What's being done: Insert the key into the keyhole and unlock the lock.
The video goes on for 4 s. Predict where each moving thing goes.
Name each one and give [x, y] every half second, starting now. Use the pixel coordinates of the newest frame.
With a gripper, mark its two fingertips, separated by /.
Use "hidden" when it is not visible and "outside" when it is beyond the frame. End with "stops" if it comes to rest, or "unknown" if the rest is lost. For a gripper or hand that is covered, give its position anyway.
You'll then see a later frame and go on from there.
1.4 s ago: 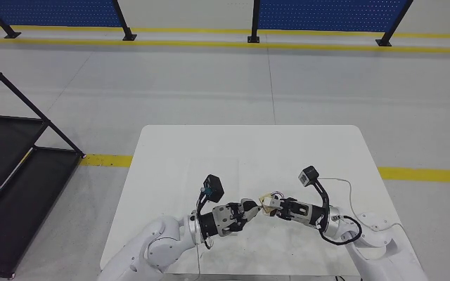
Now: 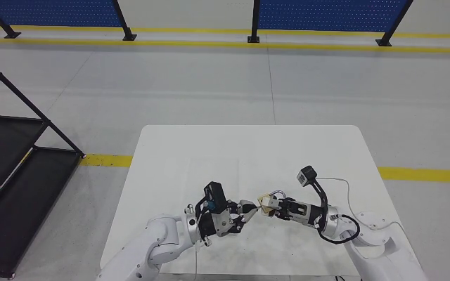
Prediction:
brass padlock: [271, 202] [271, 202] [270, 201] [270, 200] [268, 202] [266, 203] [268, 201] [270, 202] [267, 210]
robot's left gripper: [258, 209]/[258, 209] [258, 209]/[258, 209] [242, 191]/[257, 222] [200, 184]/[222, 220] stops
robot's right gripper: [261, 203]/[261, 203] [261, 203]/[261, 204] [261, 203]/[261, 203] [261, 200]/[261, 200] [261, 200]/[261, 200] [258, 206]/[258, 207] [262, 202]/[262, 202] [265, 203]/[266, 203] [259, 197]/[286, 197]

